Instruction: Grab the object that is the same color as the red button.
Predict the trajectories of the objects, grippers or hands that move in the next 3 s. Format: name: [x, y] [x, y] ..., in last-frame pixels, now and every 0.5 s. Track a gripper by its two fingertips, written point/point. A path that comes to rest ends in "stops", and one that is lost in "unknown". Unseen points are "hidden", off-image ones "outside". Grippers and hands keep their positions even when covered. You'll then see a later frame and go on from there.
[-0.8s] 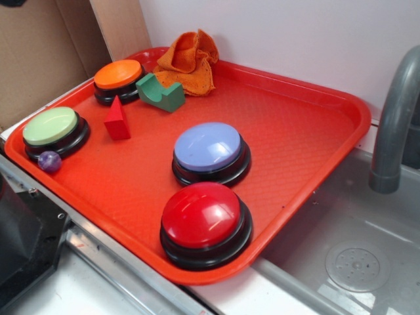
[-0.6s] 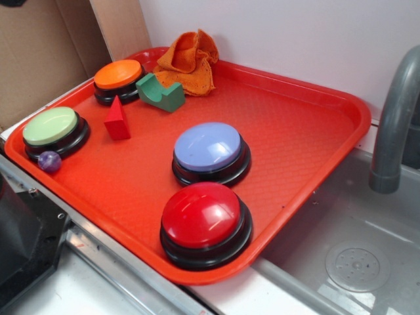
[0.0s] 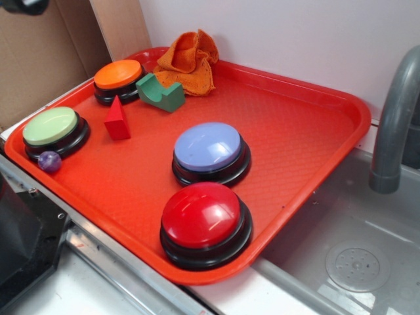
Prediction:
red triangular block: [117, 121] [117, 121] [117, 121] [117, 121] [110, 109] [101, 95] [91, 81]
robot's right gripper: [4, 6]/[40, 10] [39, 35]/[81, 38] [74, 84]/[115, 86] [101, 113]/[140, 116] [118, 116]/[144, 120] [120, 103]/[137, 106] [104, 77]/[122, 79]

